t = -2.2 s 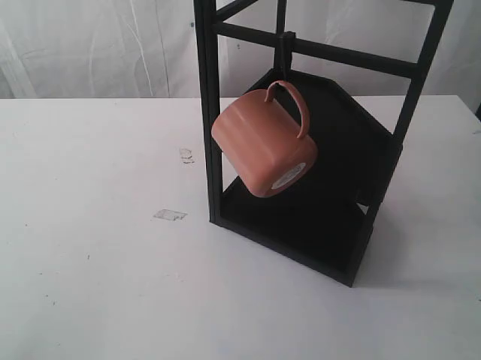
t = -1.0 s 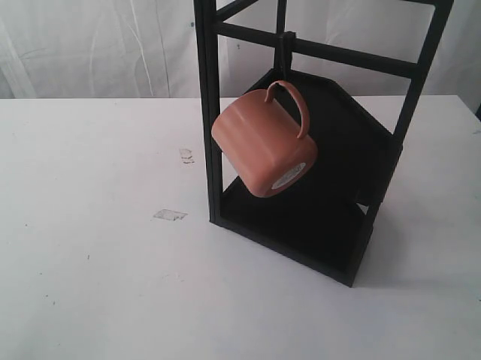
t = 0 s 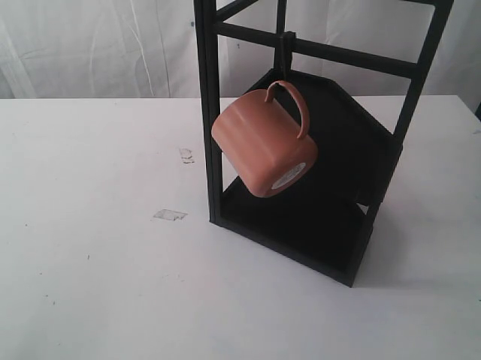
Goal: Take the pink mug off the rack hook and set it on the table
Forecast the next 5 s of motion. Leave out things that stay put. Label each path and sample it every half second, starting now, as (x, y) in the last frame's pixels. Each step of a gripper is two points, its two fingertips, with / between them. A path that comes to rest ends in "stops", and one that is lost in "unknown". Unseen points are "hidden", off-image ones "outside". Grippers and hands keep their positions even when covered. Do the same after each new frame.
pink mug: (265, 141) (265, 141) (265, 141) (265, 141) (265, 141) (266, 140) (267, 140) (277, 137) (275, 130) (271, 124) (280, 129)
black shelf rack with hook: (313, 139) (313, 139) (313, 139) (313, 139) (313, 139) (313, 138) (314, 137) (317, 132) (319, 129) stops
robot's right gripper: outside outside outside outside (401, 248)/(401, 248) (336, 188)/(336, 188) (289, 141)/(297, 138) (289, 107)/(315, 104) (289, 113)/(315, 109) (299, 118)/(300, 117) (300, 117)/(300, 117)

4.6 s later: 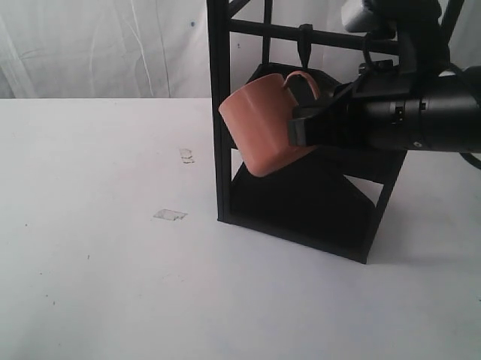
pink mug: (271, 123) (282, 130) (285, 132) (282, 128) (272, 124) (268, 123) (255, 114) (226, 90) (112, 126) (50, 212) (47, 232)
black shelf rack with hook: (319, 128) (319, 128) (319, 128) (316, 127) (311, 124) stops
robot's right gripper: (299, 118)/(300, 118) (301, 115)/(301, 115) (304, 104)/(306, 104) (305, 80)/(342, 83) (304, 108)/(324, 104) (316, 92)/(323, 90) (313, 94)/(321, 92) (285, 61)/(293, 61) (168, 75)/(176, 74) (96, 174)/(105, 168) (82, 191)/(92, 185)

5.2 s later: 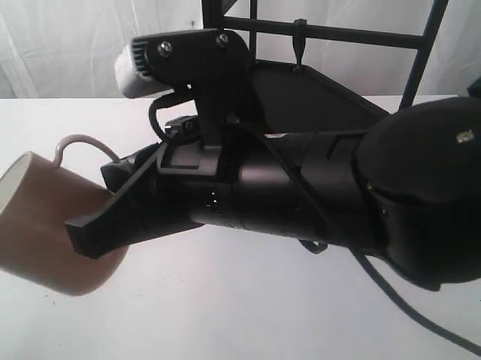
pink mug: (58, 220) (44, 166) (58, 203) (118, 191) (134, 222) (133, 230) (134, 233) (141, 242) (146, 255) (147, 261) (147, 265)
robot's right gripper: (111, 174)/(121, 169) (101, 136)/(113, 133) (101, 172)/(110, 170) (170, 193)/(175, 196) (187, 215)/(193, 217) (182, 215)/(188, 215) (184, 216)/(189, 216) (187, 231)/(192, 231) (191, 240)/(197, 241) (191, 248)/(199, 250) (188, 249)/(206, 252)

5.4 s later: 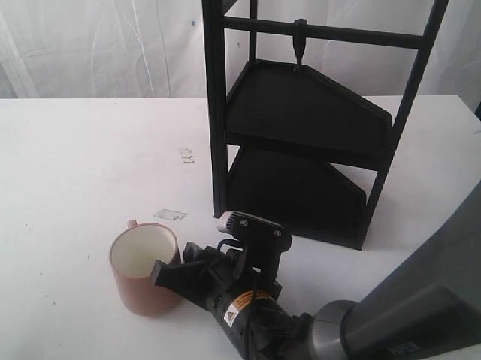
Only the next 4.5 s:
robot's right gripper: (188, 249)/(206, 252) (188, 245)/(207, 248) (226, 295)/(226, 295) (323, 334)/(323, 334) (435, 228)/(435, 228) outside outside outside stops

